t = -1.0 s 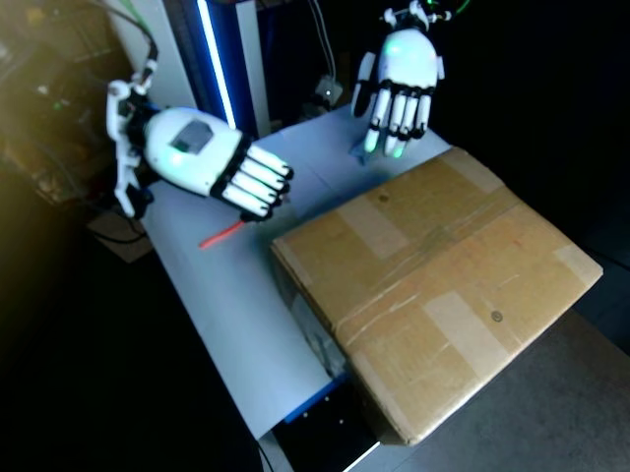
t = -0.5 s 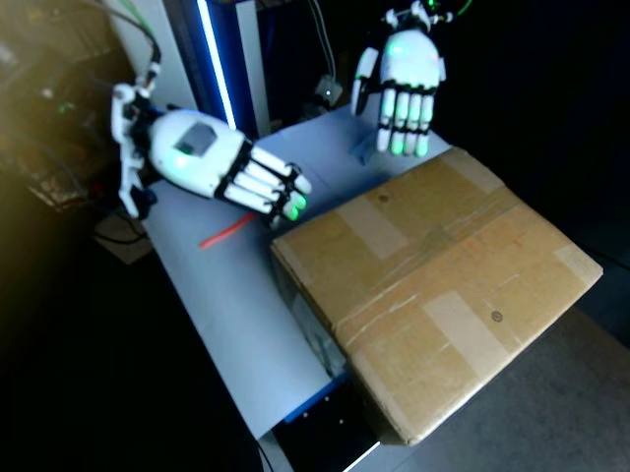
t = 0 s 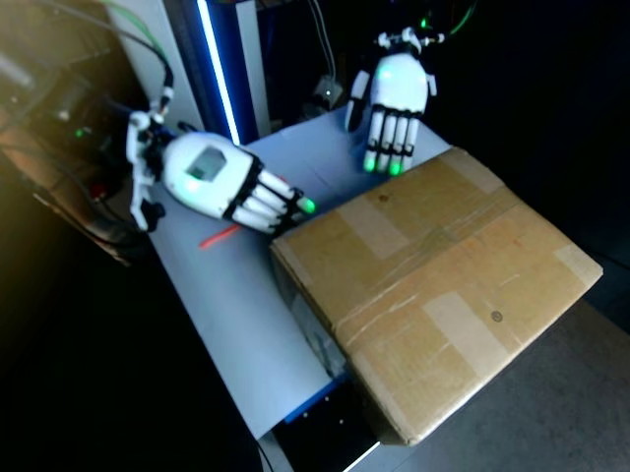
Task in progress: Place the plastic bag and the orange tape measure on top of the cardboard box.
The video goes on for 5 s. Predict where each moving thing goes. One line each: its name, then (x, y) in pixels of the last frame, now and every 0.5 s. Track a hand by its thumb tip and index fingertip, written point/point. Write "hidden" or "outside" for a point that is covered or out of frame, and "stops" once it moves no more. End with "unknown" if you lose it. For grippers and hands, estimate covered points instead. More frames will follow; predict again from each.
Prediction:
orange tape measure: (270, 200) (270, 198) (263, 202) (256, 207) (256, 206) (264, 179) (277, 161) (286, 159) (315, 167) (374, 203) (385, 222)
small plastic bag: (372, 147) (374, 149) (388, 143) (401, 137) (417, 123) (423, 100) hidden hidden hidden hidden hidden
left robot hand: (261, 192)/(312, 207) (258, 202)/(303, 216) (247, 211)/(297, 213) (237, 220)/(290, 210) (238, 224)/(289, 204) (237, 195)/(298, 173) (230, 180)/(317, 158) (233, 184)/(335, 157) (244, 197)/(375, 169) (311, 212)/(432, 209) (337, 217)/(441, 230)
right robot hand: (350, 128)/(369, 168) (354, 141)/(372, 176) (368, 141)/(382, 167) (382, 141)/(393, 159) (396, 130)/(406, 142) (401, 102)/(408, 113) (416, 85)/(422, 95) (436, 81)/(445, 89) (451, 103)/(459, 113) (451, 162)/(464, 185) (445, 185)/(465, 234)

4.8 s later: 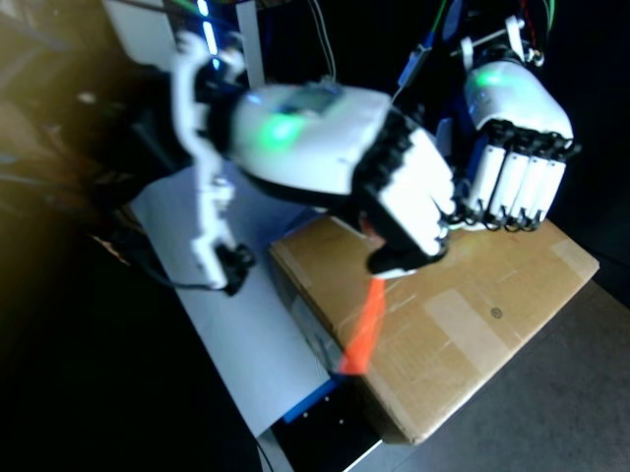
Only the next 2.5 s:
orange tape measure: (386, 224) (384, 218) (394, 217) (398, 207) stops
left robot hand: (337, 218)/(437, 234) (337, 214)/(448, 224) (397, 229)/(471, 210) (457, 222)/(539, 177) (406, 159)/(522, 22) (287, 44)/(325, 0)
right robot hand: (445, 187)/(457, 222) (445, 182)/(476, 252) (445, 167)/(494, 233) (455, 138)/(537, 180) (502, 59)/(596, 34) outside

